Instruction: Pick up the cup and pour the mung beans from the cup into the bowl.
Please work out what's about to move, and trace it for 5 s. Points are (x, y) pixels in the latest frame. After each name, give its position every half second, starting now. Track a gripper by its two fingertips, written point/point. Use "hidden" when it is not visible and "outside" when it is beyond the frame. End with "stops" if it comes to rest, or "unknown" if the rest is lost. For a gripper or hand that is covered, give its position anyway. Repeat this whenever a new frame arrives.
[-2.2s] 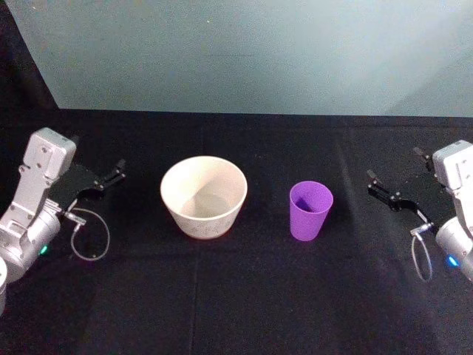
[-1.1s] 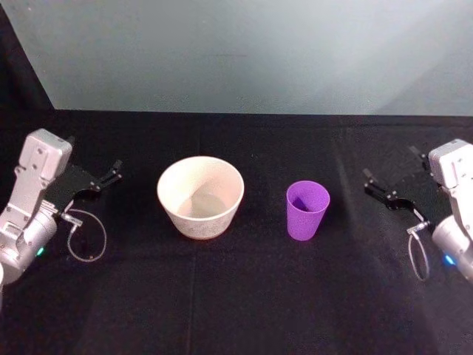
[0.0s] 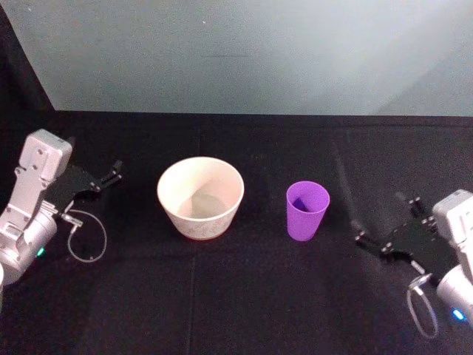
purple cup: (307, 210) (307, 210) (307, 210) (307, 210) (307, 210) (305, 209) (308, 189) (311, 164) (312, 154) stops
robot's right gripper: (354, 224)/(394, 197) (314, 239)/(352, 209) (293, 228)/(329, 200) (283, 216)/(320, 193) (279, 209)/(315, 188) (281, 206)/(308, 191) (282, 191)/(310, 175) (286, 149)/(315, 136) stops

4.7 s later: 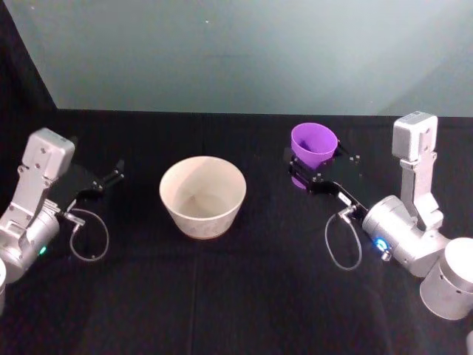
purple cup: (311, 155) (310, 155) (309, 155) (309, 155) (309, 155) (309, 155) (307, 153) (297, 149) (275, 146) (254, 147) (245, 150)
mung beans: hidden hidden hidden hidden hidden hidden hidden (293, 153) (280, 153) hidden hidden
robot's right gripper: (286, 150)/(315, 136) (286, 150)/(315, 136) (286, 150)/(315, 136) (286, 150)/(315, 136) (286, 150)/(315, 136) (286, 150)/(315, 136) (285, 150)/(315, 136) (273, 148)/(303, 128) (252, 150)/(279, 122) (234, 156)/(254, 124) (222, 163)/(235, 129)

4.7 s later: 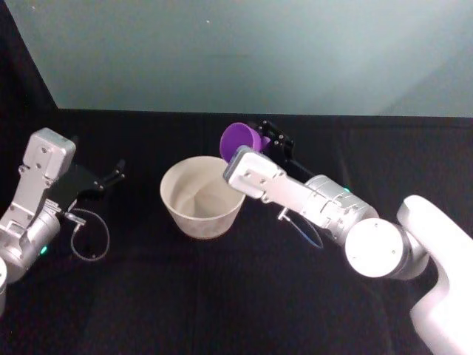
purple cup: (247, 149) (244, 151) (241, 153) (236, 155) (231, 159) (229, 162) (228, 161) (225, 161) stops
mung beans: hidden hidden hidden hidden hidden (214, 179) (210, 185) (205, 193) (203, 197) (201, 200) (202, 202)
robot's right gripper: (227, 159)/(245, 125) (220, 165)/(231, 130) (221, 166)/(227, 132) (219, 166)/(222, 133) (219, 172)/(217, 140) (218, 175)/(212, 145) (218, 174)/(212, 143) (215, 174)/(208, 145) (215, 173)/(207, 144) (215, 174)/(205, 146) (214, 173)/(202, 147)

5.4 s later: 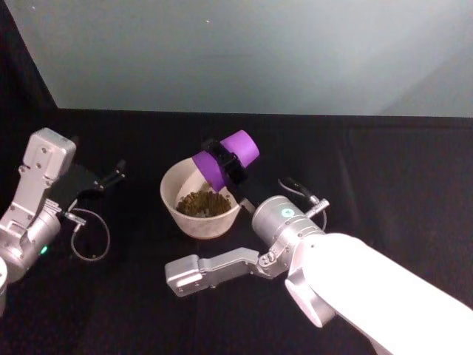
purple cup: (225, 160) (225, 159) (225, 154) (253, 128) (280, 101) (287, 106) (287, 110) (288, 146) (285, 170) (285, 179) (284, 181)
robot's right gripper: (215, 172)/(201, 147) (217, 171)/(201, 148) (214, 166)/(202, 140) (237, 125)/(249, 91) (259, 108)/(287, 77) (265, 108)/(296, 85) (265, 110)/(295, 90) (267, 146)/(294, 127) (264, 172)/(289, 154) (264, 177)/(289, 161) (263, 180)/(288, 164)

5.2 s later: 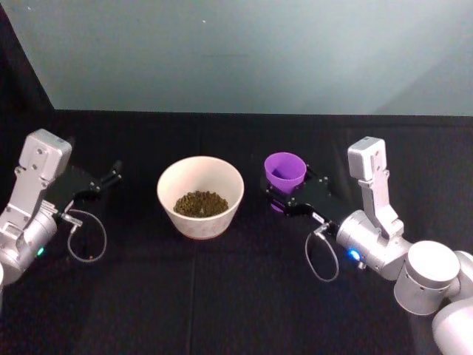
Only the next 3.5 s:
robot's right gripper: (263, 180)/(288, 164) (260, 184)/(291, 164) (263, 178)/(298, 157) (271, 163)/(307, 141) (331, 137)/(372, 124) (343, 154)/(386, 143) stops

